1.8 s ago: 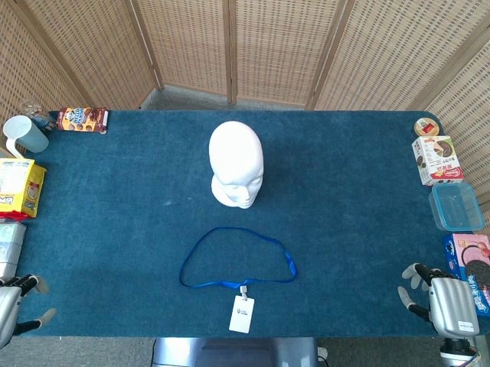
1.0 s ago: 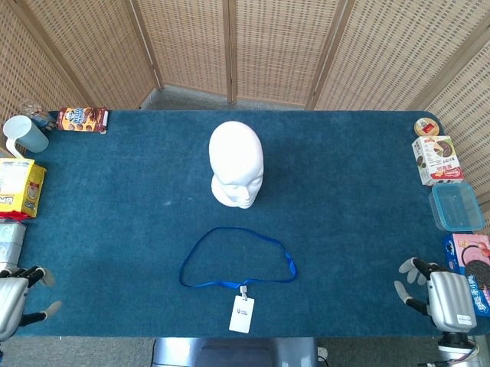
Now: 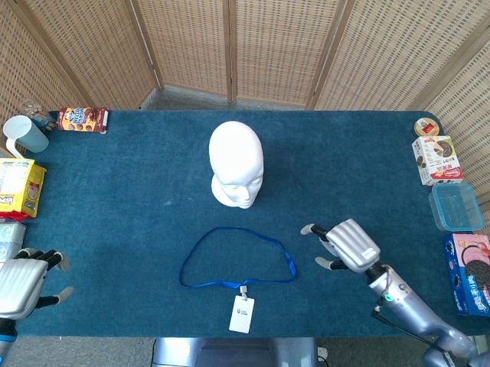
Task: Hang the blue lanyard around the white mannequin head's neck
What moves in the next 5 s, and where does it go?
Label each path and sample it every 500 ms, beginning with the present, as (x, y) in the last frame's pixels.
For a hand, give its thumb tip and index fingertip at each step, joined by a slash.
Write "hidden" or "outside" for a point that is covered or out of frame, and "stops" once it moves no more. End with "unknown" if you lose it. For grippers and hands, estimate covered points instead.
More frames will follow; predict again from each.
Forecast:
left robot hand: (72, 289)/(67, 268) (76, 283)/(72, 263) (79, 281)/(75, 262) (81, 281)/(77, 261) (83, 281)/(79, 262) (83, 282)/(79, 262) (84, 282)/(80, 262) (86, 281)/(82, 262) (86, 281)/(83, 262) (86, 280)/(83, 260) (88, 279)/(86, 258)
right robot hand: (316, 259)/(302, 232) (301, 255)/(286, 238) (296, 257)/(278, 241) (292, 258)/(271, 243) (289, 256)/(269, 244) (289, 256)/(273, 246) (293, 257)/(280, 246) (298, 258)/(286, 246) stops

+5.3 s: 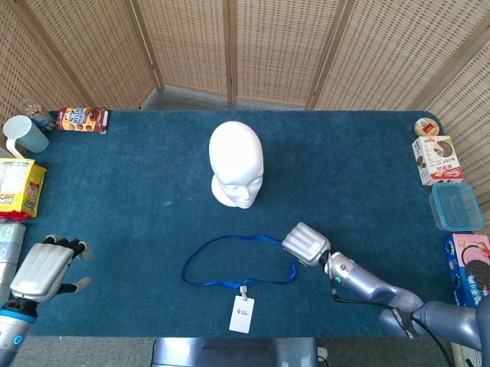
left robot hand: (90, 279)/(88, 258) (92, 277)/(90, 255) (100, 274)/(100, 253) (129, 262)/(136, 248) (159, 259)/(171, 252) (174, 263)/(186, 258) (181, 265)/(192, 261) (187, 267)/(198, 263) (193, 267)/(204, 264) (197, 267)/(207, 264) (198, 266)/(209, 261)
right robot hand: (296, 258)/(283, 245) (297, 257)/(284, 244) (297, 256)/(284, 243) (298, 254)/(286, 242) (300, 254)/(288, 242) (302, 253)/(290, 241) (302, 253)/(291, 240) stops

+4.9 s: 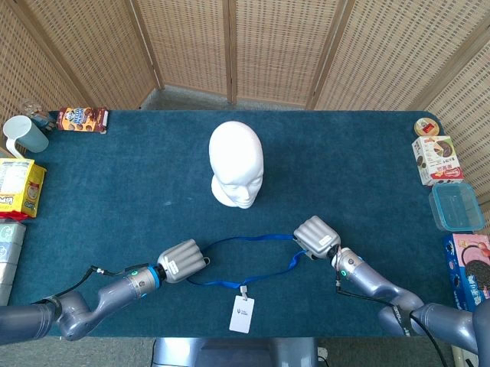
blue lanyard with white badge: (244, 279) (244, 279) (245, 279) (244, 278) (240, 271) (238, 248) (235, 217) (235, 197) (234, 180) (234, 168) (235, 162)
left robot hand: (198, 266)/(209, 261) (198, 265)/(207, 261) (198, 265)/(206, 261) (193, 261)/(202, 256) (181, 249)/(192, 239) (168, 233)/(178, 221) (157, 214)/(167, 201) (151, 194)/(159, 180) (153, 179)/(161, 164) (157, 166)/(164, 151) (160, 158)/(168, 144)
right robot hand: (305, 252)/(294, 239) (305, 252)/(294, 239) (305, 252)/(295, 239) (302, 250)/(293, 237) (299, 245)/(294, 233) (302, 236)/(301, 226) (310, 218)/(312, 210) (312, 193)/(315, 186) (310, 167)/(314, 160) (306, 144)/(310, 138) (305, 130)/(310, 125)

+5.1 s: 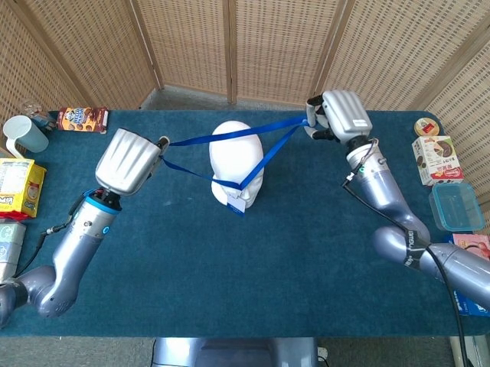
blue lanyard with white badge: (236, 161) (233, 160) (230, 160) (229, 160) (230, 160) (231, 161) (231, 161) (229, 159) (211, 192) (207, 200) (207, 200)
left robot hand: (161, 157)/(168, 142) (161, 155)/(169, 139) (163, 152)/(171, 137) (165, 151)/(173, 136) (167, 153)/(176, 137) (169, 155)/(177, 138) (167, 157)/(176, 138) (165, 160)/(175, 137) (165, 164)/(175, 137) (155, 167)/(164, 137) (129, 188)/(130, 158)
right robot hand: (305, 128)/(310, 122) (297, 128)/(302, 122) (287, 129)/(292, 123) (284, 129)/(288, 124) (284, 131)/(289, 126) (287, 131)/(292, 126) (289, 131)/(293, 127) (290, 130)/(288, 117) (293, 133)/(289, 110) (296, 135)/(292, 109) (310, 152)/(307, 125)

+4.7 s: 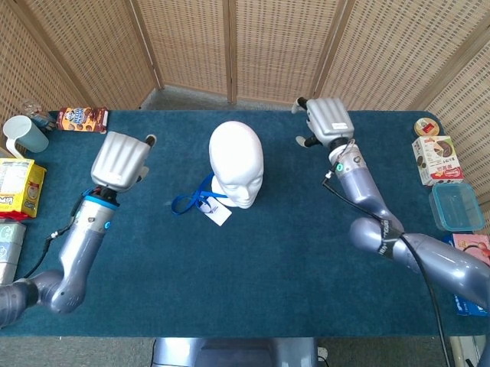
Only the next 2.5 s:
left robot hand: (147, 170)/(154, 138) (117, 199)/(114, 171) (85, 237)/(75, 211) (69, 276)/(59, 253) (70, 295)/(60, 272) (67, 297)/(55, 274)
right robot hand: (297, 138)/(292, 112) (319, 162)/(316, 135) (347, 194)/(346, 166) (380, 234)/(380, 208) (400, 262)/(404, 240) (410, 275)/(416, 256)

